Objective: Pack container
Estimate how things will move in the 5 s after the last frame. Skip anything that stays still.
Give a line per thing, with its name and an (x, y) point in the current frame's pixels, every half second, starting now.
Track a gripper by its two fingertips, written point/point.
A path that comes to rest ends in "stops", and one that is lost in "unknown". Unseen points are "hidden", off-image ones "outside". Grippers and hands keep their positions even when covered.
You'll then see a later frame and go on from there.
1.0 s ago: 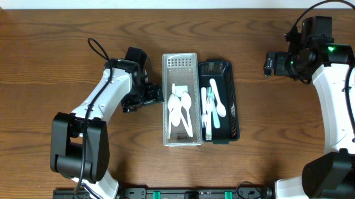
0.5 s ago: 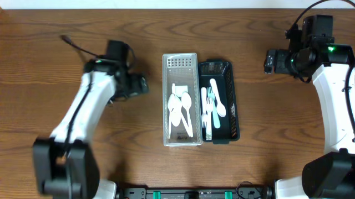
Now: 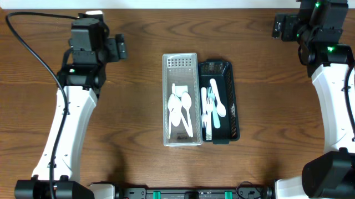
robot's left gripper: (85, 40)/(117, 38) (59, 52)/(95, 48) (76, 104)/(110, 101) (76, 105)/(110, 102) (76, 105)/(110, 102) (76, 105)/(110, 102) (76, 105)/(111, 102) (76, 105)/(111, 102) (76, 105)/(111, 102) (84, 122)/(116, 120) (89, 114)/(118, 110)
robot's right gripper: (277, 16)/(309, 15) (293, 30)/(329, 32) (274, 88)/(307, 92) (264, 125)/(294, 129) (266, 130)/(295, 134) (272, 123)/(304, 127) (261, 112)/(292, 110) stops

